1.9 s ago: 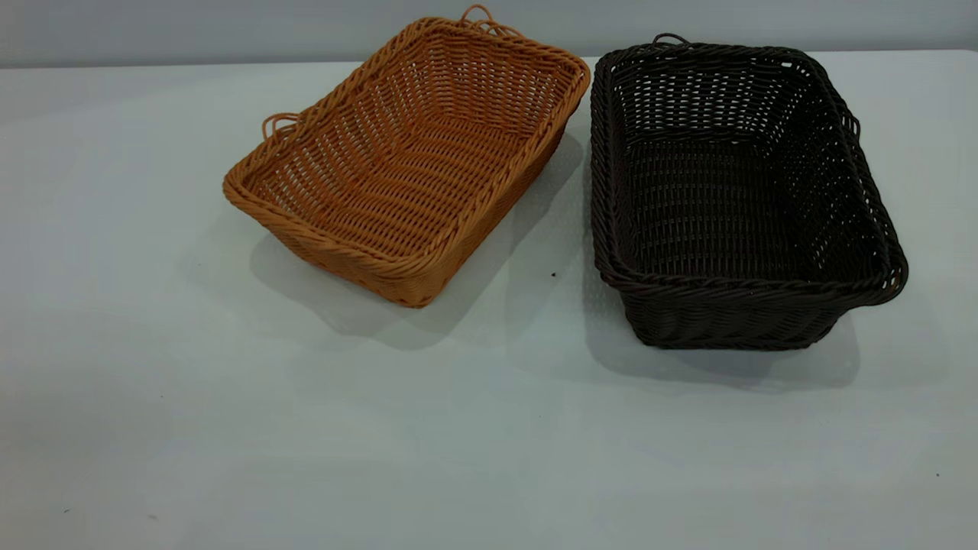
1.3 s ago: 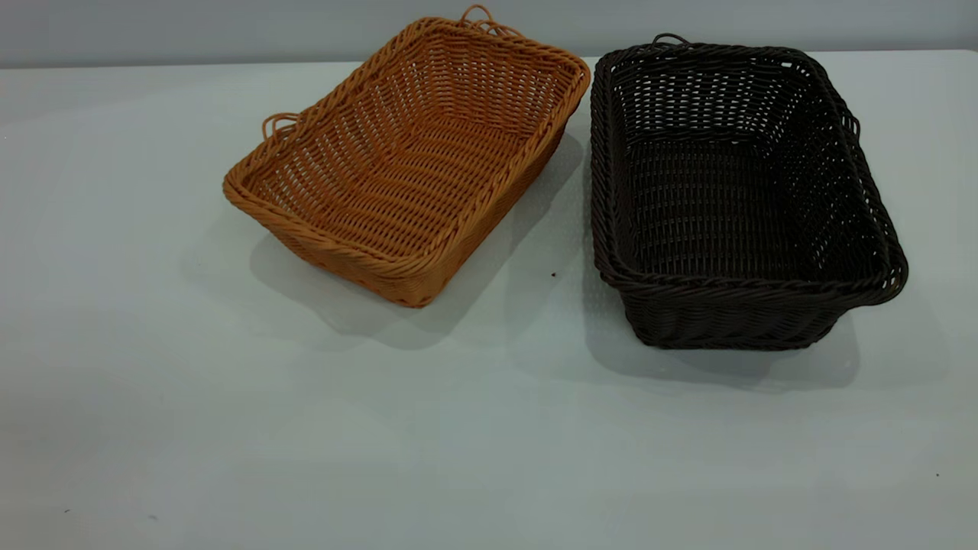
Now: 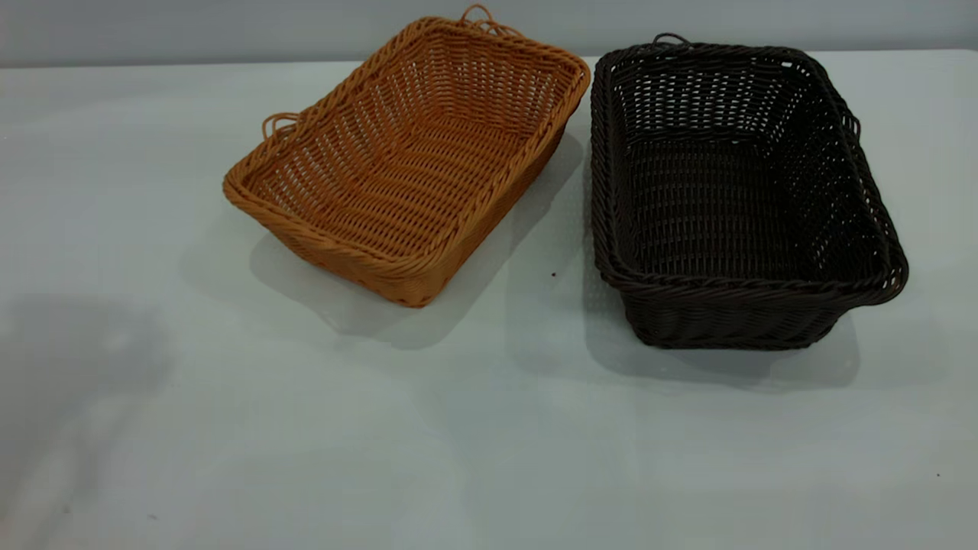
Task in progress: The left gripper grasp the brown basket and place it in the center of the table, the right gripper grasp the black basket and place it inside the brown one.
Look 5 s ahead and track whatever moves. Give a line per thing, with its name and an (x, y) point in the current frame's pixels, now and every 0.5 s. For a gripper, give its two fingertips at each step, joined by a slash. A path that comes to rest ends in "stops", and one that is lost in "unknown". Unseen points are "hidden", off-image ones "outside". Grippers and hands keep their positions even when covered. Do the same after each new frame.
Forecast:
brown wicker basket: (410, 163) (410, 163) (410, 163) (410, 163) (393, 97) (381, 63) (374, 62) (348, 59) (366, 118) (419, 188) (477, 246)
black wicker basket: (741, 194) (741, 194) (741, 194) (741, 194) (741, 194) (737, 190) (730, 183) (705, 167) (790, 66) (832, 21) (824, 25)
left gripper: outside outside (367, 105)/(335, 95) (365, 141)/(332, 129) (332, 54)/(304, 45) outside outside outside (351, 61)/(339, 46) (405, 98)/(391, 83) (483, 153)/(466, 139)
right gripper: outside outside outside outside (726, 192)/(790, 295) (721, 211)/(781, 303) (711, 248)/(764, 320) (762, 238)/(788, 276) outside outside outside

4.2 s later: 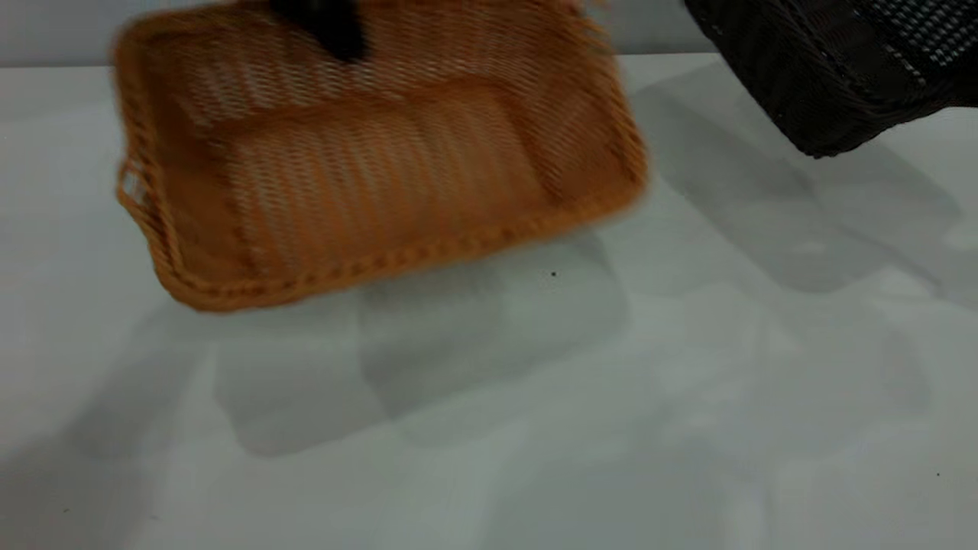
brown wicker basket: (381, 148) (438, 206) (495, 264) (509, 278) stops
black wicker basket: (837, 18) (829, 22) (821, 27) (683, 76) (523, 138) (499, 177) (501, 207) (502, 224) (504, 232) (506, 241) (507, 244)
left gripper: (351, 61)/(339, 46) (430, 116)/(415, 101) (508, 170)/(491, 156) outside outside outside outside outside outside outside outside
right gripper: outside outside outside outside (713, 160)/(742, 168) (698, 181)/(730, 192) (698, 206)/(730, 214) outside outside outside outside

